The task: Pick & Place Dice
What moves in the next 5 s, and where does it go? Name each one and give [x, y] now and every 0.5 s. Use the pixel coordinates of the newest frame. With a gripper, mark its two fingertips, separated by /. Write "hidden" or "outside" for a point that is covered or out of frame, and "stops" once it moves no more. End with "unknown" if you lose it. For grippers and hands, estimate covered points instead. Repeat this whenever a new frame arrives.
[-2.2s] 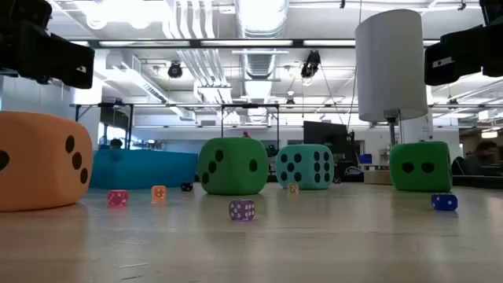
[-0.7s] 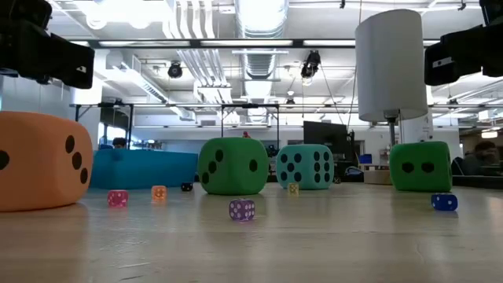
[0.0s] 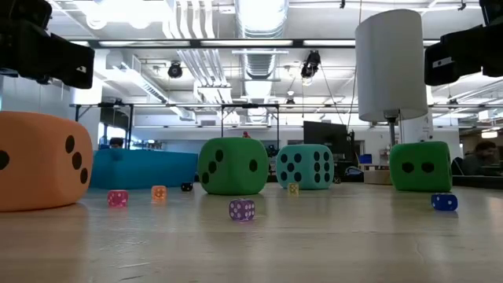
robot's left gripper: [92, 54]/[91, 54] [92, 54]/[91, 54] [92, 54]/[91, 54] [92, 54]/[91, 54] [92, 54]/[91, 54] [92, 54]/[91, 54] [92, 53]/[92, 53] [91, 21]/[90, 20] [103, 11]/[102, 10] [109, 15]/[109, 14] [76, 2]/[75, 1]
robot's right gripper: [444, 44]/[444, 44] [445, 12]/[445, 12] outside outside outside outside outside outside outside outside outside

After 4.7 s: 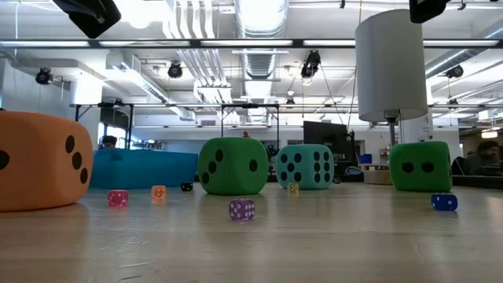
robot's left gripper: [102, 13]/[101, 12] outside [60, 2]/[59, 1] [55, 26]/[54, 25] [63, 17]/[62, 16] [70, 7]/[70, 6] [67, 5]/[67, 5] [55, 56]/[55, 56] [53, 62]/[53, 62] [49, 67]/[49, 67] [53, 83]/[33, 73]

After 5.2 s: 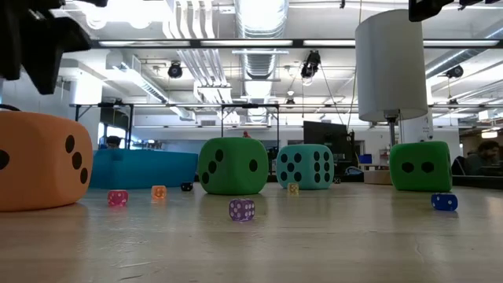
large orange foam die: [38, 161] [38, 161] [38, 161] [34, 161] [30, 162] [27, 162] [27, 162] [27, 162] [26, 162] [26, 157] [34, 130]
robot's left gripper: [51, 97]/[14, 82] [58, 106]/[1, 87] [62, 123]/[7, 112] [56, 121]/[4, 105] [47, 125]/[15, 108] [42, 135]/[11, 121] [38, 141]/[8, 128] [37, 141]/[12, 130] [37, 141]/[13, 130] [32, 136]/[13, 126] [48, 110]/[40, 97]

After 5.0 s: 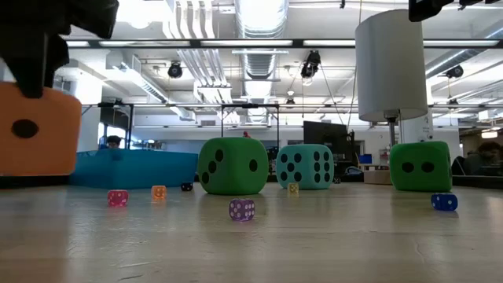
large orange foam die: [34, 130] [93, 102] [132, 113] [137, 126] [136, 140] [134, 147] [133, 150] [132, 151] [132, 152] hidden hidden
robot's left gripper: [48, 110]/[40, 97] [99, 89]/[112, 73] [124, 102]/[146, 97] [130, 113]/[151, 112] [127, 129]/[148, 131] [128, 135]/[148, 139] stops

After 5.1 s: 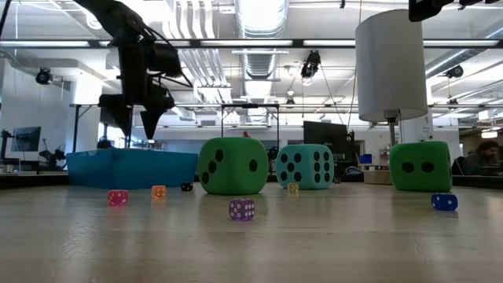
robot's left gripper: [127, 136]/[149, 140] [148, 117]/[169, 115] [186, 106]/[209, 90] [204, 115]/[231, 100] [206, 110]/[230, 93] [208, 109]/[233, 92] [208, 108]/[232, 93] [220, 100]/[246, 82] [218, 119]/[246, 111] [220, 132]/[249, 126] [222, 142]/[251, 136]
robot's right gripper: outside outside outside outside outside [418, 5]/[418, 5] [417, 16]/[417, 16] stops

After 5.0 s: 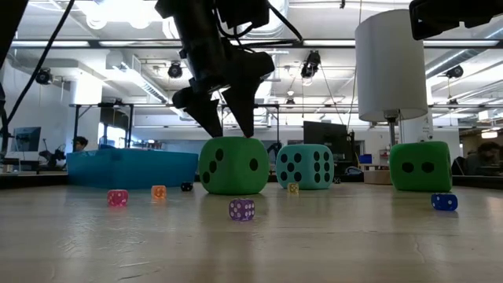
robot's left gripper: [222, 142]/[251, 136] [222, 137]/[249, 132] [221, 142]/[247, 138] [225, 141]/[251, 135] [222, 144]/[249, 137] [214, 145]/[238, 135] [217, 133]/[242, 117] [218, 138]/[243, 124] [207, 135]/[235, 122] [213, 127]/[235, 116] [239, 120]/[231, 117]

